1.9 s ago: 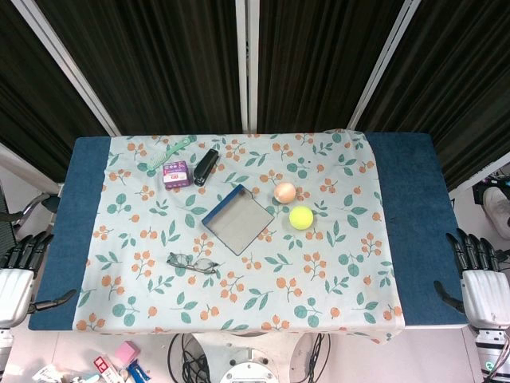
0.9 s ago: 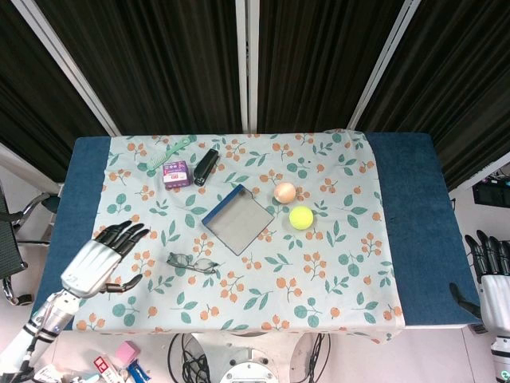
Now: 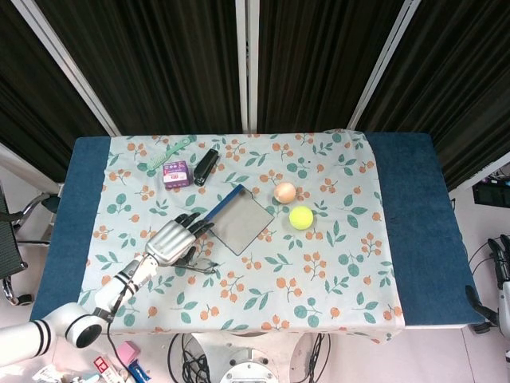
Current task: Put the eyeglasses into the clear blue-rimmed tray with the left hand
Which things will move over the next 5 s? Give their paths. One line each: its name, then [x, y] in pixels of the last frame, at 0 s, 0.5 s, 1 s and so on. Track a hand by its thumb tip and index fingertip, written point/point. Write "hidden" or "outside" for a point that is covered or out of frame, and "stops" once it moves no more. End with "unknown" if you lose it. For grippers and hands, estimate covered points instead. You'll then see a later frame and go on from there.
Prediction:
thin-framed eyeglasses: [193, 263] [193, 263] [193, 263] [192, 264] [191, 264] [191, 264] [191, 264] [191, 264] [188, 266] [181, 273] [180, 280]
blue folding glasses case with grey lining: [237, 219] [237, 219] [225, 225] [206, 223] [194, 222] stops
left robot hand: [194, 249]/[213, 224] [201, 247]/[220, 226] [186, 246]/[206, 223] [170, 237]/[186, 214] [166, 245]/[182, 214] [178, 279]/[198, 242] [181, 283]/[198, 255] [182, 275]/[193, 255] [178, 274]/[186, 259] [174, 278]/[174, 268] [174, 286]/[171, 278]

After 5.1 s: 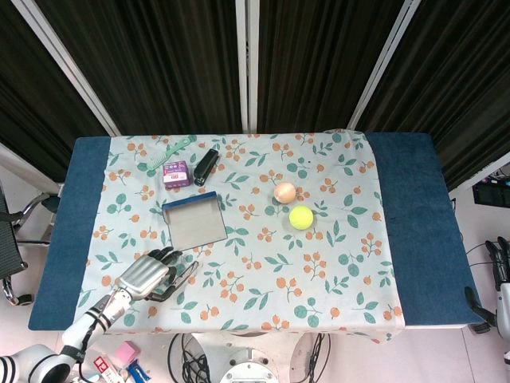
thin-framed eyeglasses: [180, 281] [182, 283] [182, 284] [184, 285] [192, 285] [206, 285] [209, 286] stops
left robot hand: [174, 287]/[171, 279] [172, 286]/[171, 271] [165, 289]/[168, 279] [166, 299]/[169, 294] [179, 308]/[184, 300] [193, 306]/[202, 294] [203, 305]/[213, 292] [208, 302]/[218, 287] [207, 294]/[218, 280] [212, 286]/[220, 275] [213, 285]/[216, 278]
right robot hand: [467, 287]/[487, 241] [470, 288]/[491, 242] [470, 288]/[491, 242] [468, 288]/[487, 242] [470, 290]/[490, 244] [473, 292]/[494, 247] [474, 292]/[494, 247] [478, 294]/[500, 249] [481, 296]/[507, 251] stops

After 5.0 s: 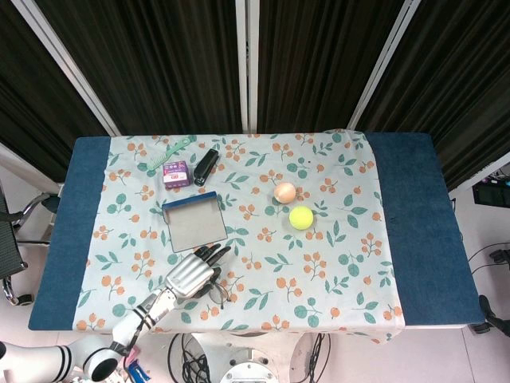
thin-framed eyeglasses: [210, 286] [208, 279] [203, 260] [196, 239] [193, 225] [191, 215] [190, 211] [190, 210] [190, 210] [190, 210] [189, 205]
left robot hand: [213, 285]/[216, 278] [210, 278]/[213, 270] [204, 260]/[205, 251] [197, 241]/[196, 231] [195, 226]/[193, 218] [191, 216]/[190, 208] [190, 212]/[189, 204] [196, 212]/[196, 191] [205, 246]/[206, 216] [203, 250]/[204, 220] [197, 241]/[198, 216]
right robot hand: [482, 296]/[508, 251] [482, 296]/[508, 251] [482, 294]/[508, 250] [483, 292]/[507, 248] [492, 290]/[508, 246] [495, 289]/[508, 246] [492, 289]/[508, 245] stops

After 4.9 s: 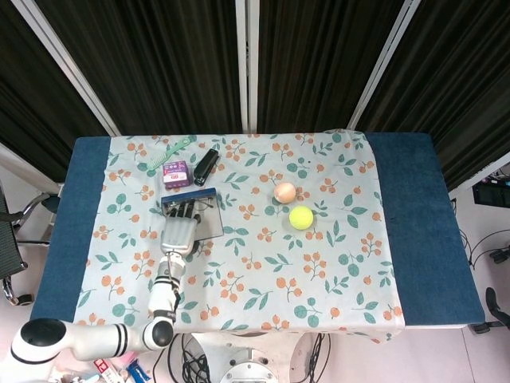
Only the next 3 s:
thin-framed eyeglasses: [189, 206] [188, 202] [189, 207] [186, 224] hidden hidden hidden
blue folding glasses case with grey lining: [192, 215] [190, 208] [189, 210] [185, 228] [174, 241] [170, 240] [170, 237]
left robot hand: [198, 243]/[198, 217] [192, 230]/[192, 211] [190, 227]/[189, 210] [176, 243]/[176, 221] [164, 249]/[165, 229] [162, 248]/[167, 224] [163, 243]/[172, 209]
right robot hand: [489, 289]/[508, 244] [488, 288]/[508, 244] [489, 288]/[508, 244] [487, 288]/[506, 244] [479, 289]/[495, 245] [479, 289]/[496, 245] [482, 288]/[500, 245]

